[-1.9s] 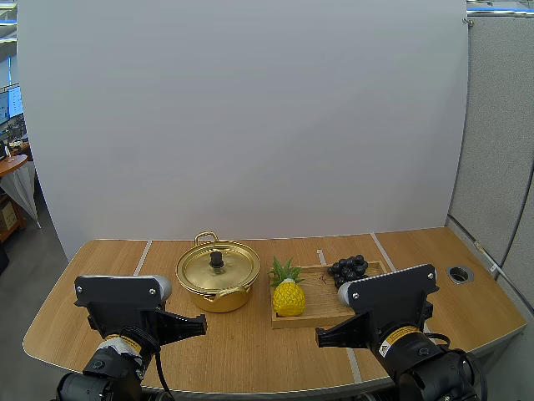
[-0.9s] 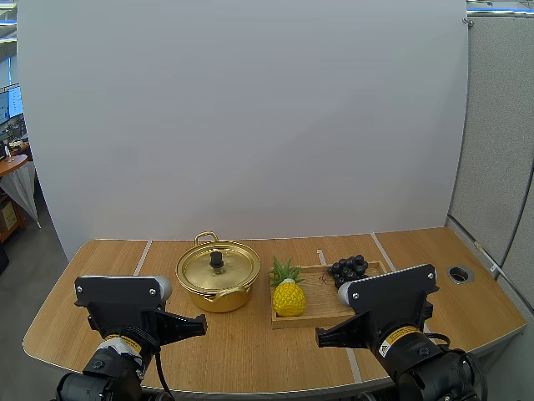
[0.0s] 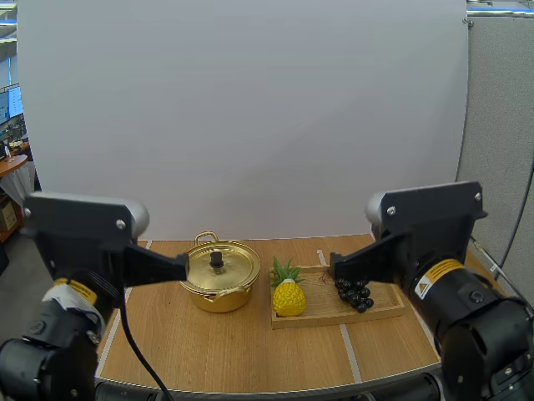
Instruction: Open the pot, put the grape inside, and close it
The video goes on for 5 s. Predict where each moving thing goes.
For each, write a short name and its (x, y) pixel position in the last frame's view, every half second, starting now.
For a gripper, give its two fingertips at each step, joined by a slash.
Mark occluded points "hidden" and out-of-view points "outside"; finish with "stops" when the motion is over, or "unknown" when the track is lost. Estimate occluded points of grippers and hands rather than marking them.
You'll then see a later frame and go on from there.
left gripper: (122, 222)/(127, 222) (120, 211)/(126, 212) (137, 226)/(143, 227) (154, 241)/(159, 242) (173, 238)/(169, 261) (197, 240)/(184, 273) (213, 229)/(200, 258) (227, 224)/(221, 252) (229, 236)/(228, 259) (223, 248)/(225, 263) (217, 255)/(220, 263)
right gripper: (380, 227)/(385, 226) (397, 218)/(403, 216) (381, 234)/(387, 233) (365, 251)/(370, 251) (352, 251)/(363, 273) (347, 249)/(360, 283) stops

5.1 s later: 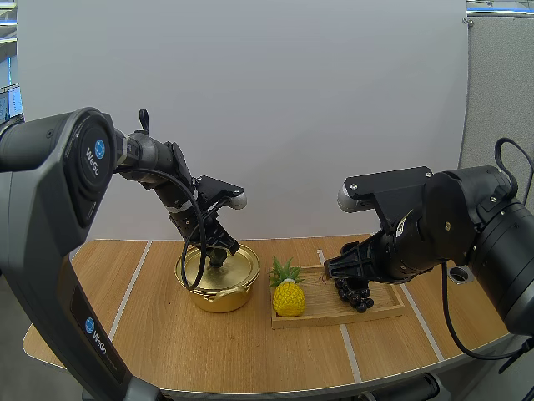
gold pot lid with black knob: (217, 267) (212, 194) (189, 45) (167, 14) (158, 1) stops
left gripper: (215, 256)/(219, 262) (208, 185)/(212, 190) (181, 36)/(186, 43) outside outside outside outside outside outside outside outside
right gripper: (346, 249)/(360, 283) (346, 249)/(360, 283) (346, 249)/(360, 283) (345, 242)/(359, 277) (340, 253)/(363, 255) (337, 257)/(368, 240) (338, 259)/(370, 248) (338, 270)/(369, 262) (338, 279)/(368, 271) (338, 285)/(365, 278) (343, 287)/(360, 282)

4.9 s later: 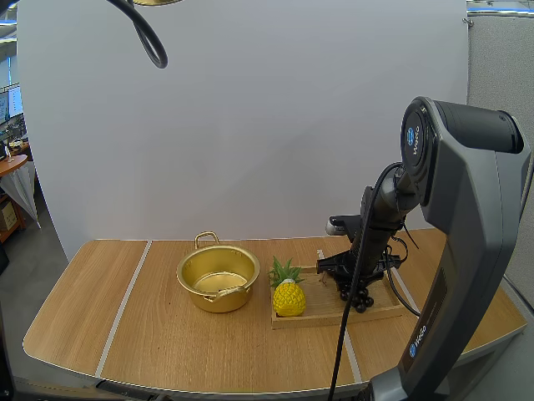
bunch of dark grapes: (352, 283) (353, 280) (310, 265) (268, 251) (225, 236) (224, 258) (221, 270) (217, 274) stops
right gripper: (343, 288)/(360, 282) (344, 284)/(360, 278) (301, 270)/(317, 263) (259, 257)/(273, 247) (216, 243)/(229, 231) (216, 265)/(229, 254) (212, 279)/(229, 265) (206, 284)/(232, 268) (198, 252)/(232, 234) (208, 223)/(235, 195) (268, 237)/(257, 194)

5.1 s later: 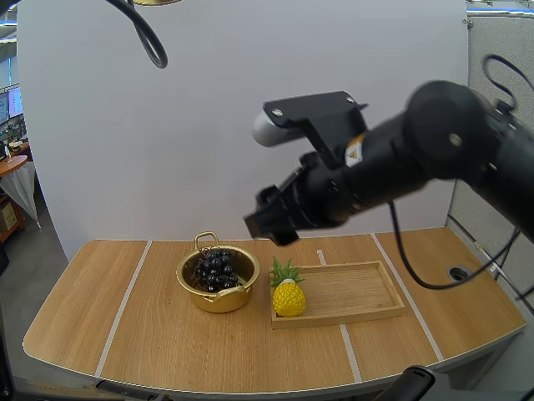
gold pot lid with black knob: (156, 1) (156, 1) (156, 1) (156, 1) (163, 4) (173, 37) (181, 110) (193, 188) (209, 232) (218, 251) (218, 264)
left gripper: outside outside outside outside outside (166, 29)/(171, 32) (174, 100)/(179, 106) (187, 179)/(192, 185) (205, 223)/(210, 229) (214, 242)/(219, 248) (214, 256)/(219, 261)
right gripper: (282, 241)/(263, 196) (324, 297)/(306, 251) (340, 285)/(331, 257) (337, 274)/(332, 261) stops

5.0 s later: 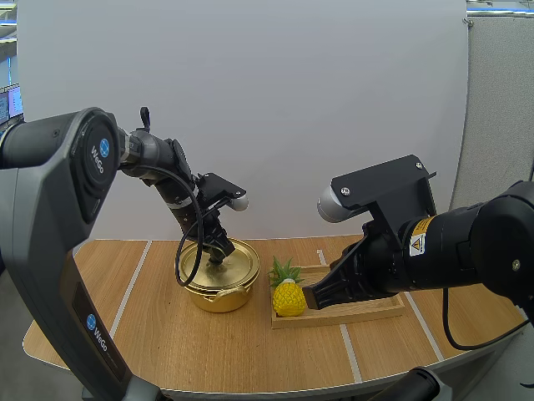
left gripper: (214, 256)/(219, 261) (215, 258)/(219, 264) (215, 254)/(225, 269) (217, 233)/(226, 261) (216, 198)/(207, 228) (204, 175)/(171, 204) (175, 154)/(136, 193) (166, 233)/(129, 272) (153, 209)/(142, 227) (143, 191)/(150, 193) (142, 228)/(149, 229)
right gripper: (337, 272)/(334, 265) (337, 272)/(334, 265) (337, 272)/(334, 265) (337, 272)/(334, 265) (339, 270)/(336, 264) (344, 268)/(340, 261) (362, 260)/(359, 253) (370, 252)/(367, 245) (371, 221)/(372, 214) (370, 207)/(373, 202) (364, 232)/(368, 228)

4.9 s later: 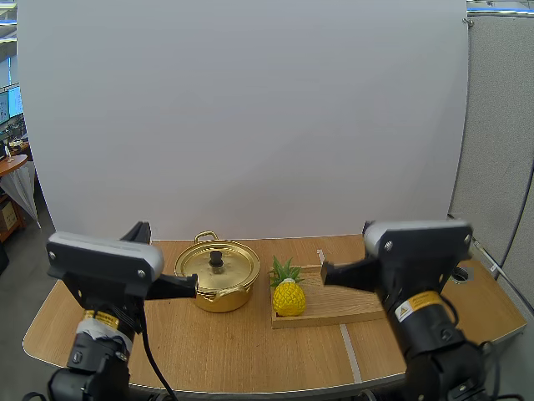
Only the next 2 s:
left gripper: (141, 223)/(149, 224) (145, 249)/(152, 250) (149, 275)/(155, 275) (151, 286)/(156, 286) (151, 286)/(156, 286)
right gripper: (365, 226)/(369, 222) (362, 253)/(366, 250) (359, 279)/(364, 277) (358, 289)/(363, 288) (358, 289)/(363, 288)

